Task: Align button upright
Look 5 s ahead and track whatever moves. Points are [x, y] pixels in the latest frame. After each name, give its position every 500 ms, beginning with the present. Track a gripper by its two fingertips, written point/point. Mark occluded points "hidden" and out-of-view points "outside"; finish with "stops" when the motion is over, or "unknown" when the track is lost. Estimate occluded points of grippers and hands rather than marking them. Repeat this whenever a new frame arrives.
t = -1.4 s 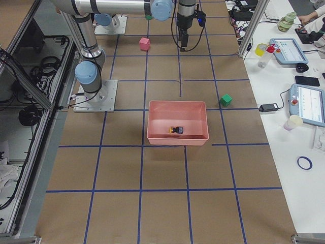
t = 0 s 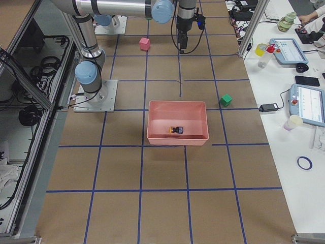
yellow-capped black push button: [176, 130] [176, 130] [176, 130] [176, 130] [176, 130] [176, 130] [176, 130] [177, 130] [181, 128] [185, 124] [191, 104]
robot's right gripper: [180, 43]/[181, 53] [182, 46]/[183, 56] [191, 66]/[190, 77] [190, 91]/[188, 103] [182, 110]/[179, 122] [179, 115]/[177, 127] [175, 119]/[175, 132] [174, 122]/[174, 134] [174, 126]/[174, 131] [181, 122]/[180, 127] [186, 103]/[186, 108]

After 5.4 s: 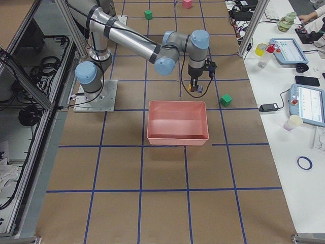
yellow-capped black push button: [196, 88] [196, 74] [196, 59] [194, 50] [192, 49] [190, 51] stops
robot's left gripper: outside outside outside outside outside outside outside outside outside/[177, 3] [177, 11]/[177, 17] [175, 22]/[176, 28]
robot's right gripper: [194, 82]/[194, 86] [196, 64]/[197, 67] [192, 55]/[193, 58] [190, 50]/[191, 53] [190, 47]/[192, 50] [187, 51]/[188, 54] [187, 44]/[191, 51] [190, 38]/[193, 47] [184, 38]/[187, 47] [171, 36]/[174, 46] [176, 37]/[179, 46]

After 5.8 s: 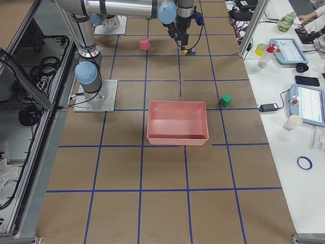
yellow-capped black push button: [189, 51] [189, 51] [189, 51] [189, 51] [189, 51] [190, 51] [191, 49] [193, 45] [194, 41] [189, 45] [184, 48]
robot's left gripper: [178, 36]/[178, 43] [181, 40]/[182, 46] [182, 44]/[184, 51] [184, 46]/[185, 53] [186, 48]/[186, 55] [186, 50]/[186, 55] [187, 49]/[188, 52] [193, 43]/[193, 46] [192, 40]/[192, 43] [186, 44]/[187, 46] [181, 46]/[183, 47]

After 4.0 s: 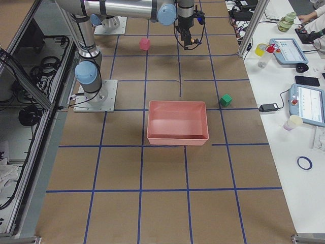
yellow-capped black push button: [194, 41] [189, 45] [184, 48] [182, 49] [180, 50] [178, 51] stops
robot's left gripper: [192, 40]/[192, 43] [186, 44]/[187, 46] [181, 46]/[183, 47] [180, 48]/[183, 50] [179, 46]/[182, 48] [176, 48]/[179, 50] [176, 45]/[183, 48] [183, 28]/[190, 31] [178, 8]/[182, 13] outside/[182, 1] outside

